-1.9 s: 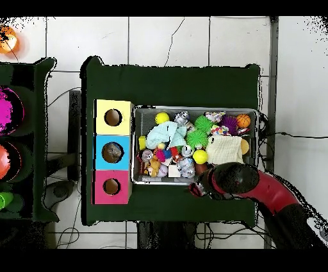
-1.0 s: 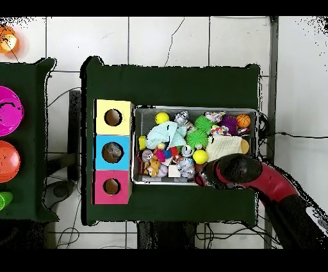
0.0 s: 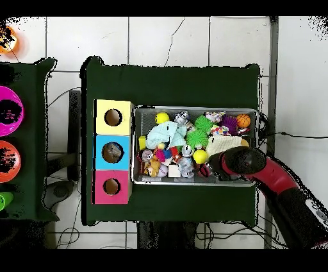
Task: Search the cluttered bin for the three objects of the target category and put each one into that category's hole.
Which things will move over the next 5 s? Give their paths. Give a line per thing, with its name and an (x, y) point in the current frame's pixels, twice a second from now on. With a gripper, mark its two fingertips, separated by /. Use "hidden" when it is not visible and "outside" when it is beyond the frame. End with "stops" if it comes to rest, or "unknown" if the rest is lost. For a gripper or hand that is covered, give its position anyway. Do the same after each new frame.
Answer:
gripper: (197, 169)/(203, 165) (200, 167)/(207, 163) (201, 167)/(208, 163) (201, 169)/(208, 165) (197, 176)/(203, 171) (189, 181)/(195, 176) (187, 180)/(194, 176) (187, 180)/(194, 176) (187, 180)/(193, 175) stops

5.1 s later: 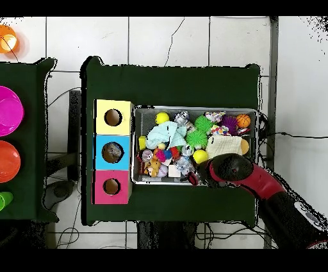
crumpled silver wrapper: (184, 165) (186, 164) (187, 162) (186, 160) (184, 159) (182, 159) (181, 158) stops
orange plastic cup: (6, 40) (6, 40) (6, 40) (6, 40) (6, 40) (6, 40) (6, 40) (6, 40) (3, 28) hidden hidden
gripper: (185, 178)/(191, 174) (185, 176)/(192, 172) (187, 169)/(194, 165) (186, 163)/(193, 160) (187, 159)/(187, 159) (182, 162)/(182, 162) (180, 160)/(180, 160) (175, 162)/(183, 157) (177, 161)/(185, 156) (174, 159)/(182, 153) (168, 156)/(176, 150)

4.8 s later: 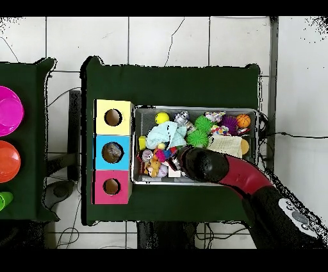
crumpled silver wrapper: (181, 157) hidden hidden (179, 156) (179, 156) (178, 159) (178, 164) (176, 165) (174, 167) (173, 165) (172, 161)
gripper: (171, 157)/(179, 151) (166, 156)/(174, 149) (165, 152)/(173, 145) (167, 149)/(175, 143) (173, 149)/(181, 143) (178, 154)/(186, 149) (178, 159)/(185, 154) (175, 159)/(182, 154) (173, 159)/(176, 157) (172, 159)/(175, 157) (170, 154)/(174, 151)

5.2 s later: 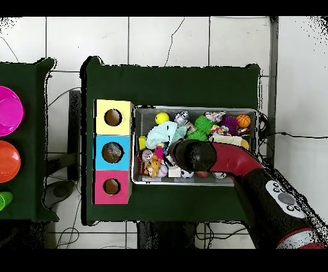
crumpled silver wrapper: (172, 158) (171, 154) (163, 147) hidden (114, 130) (116, 138) (122, 146) (123, 153) (118, 157) stops
gripper: (169, 152)/(172, 149) (168, 146)/(171, 143) (161, 138)/(164, 135) (134, 131)/(137, 128) (103, 134)/(106, 130) (102, 136)/(105, 133) (113, 141)/(116, 138) (117, 148)/(120, 146) (108, 154)/(111, 151) (105, 155)/(107, 153) (108, 156)/(108, 156)

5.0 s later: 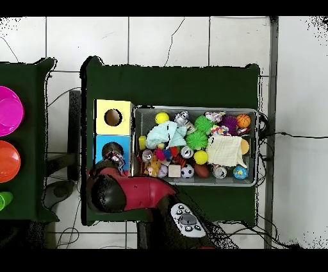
crumpled silver wrapper: (117, 159) (117, 158) (115, 154) (114, 153) (114, 152) (114, 152) hidden (114, 152) stops
gripper: (108, 156)/(108, 156) (106, 158)/(106, 158) (105, 154)/(105, 154) (105, 154)/(105, 154) (105, 152)/(105, 152) (104, 142)/(104, 142) (112, 128)/(112, 128) (136, 116)/(136, 116) (165, 113)/(165, 113) (198, 118)/(198, 118) (222, 122)/(222, 122)

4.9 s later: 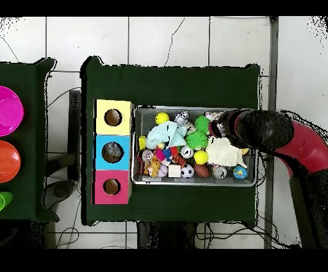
gripper: (217, 121)/(217, 121) (238, 128)/(241, 126) (239, 136)/(248, 129) (229, 138)/(238, 131) (221, 139)/(229, 131) (221, 146)/(229, 139) (223, 155)/(230, 148) (220, 162)/(227, 155) (221, 162)/(228, 155) (221, 160)/(228, 152) (222, 154)/(229, 146)

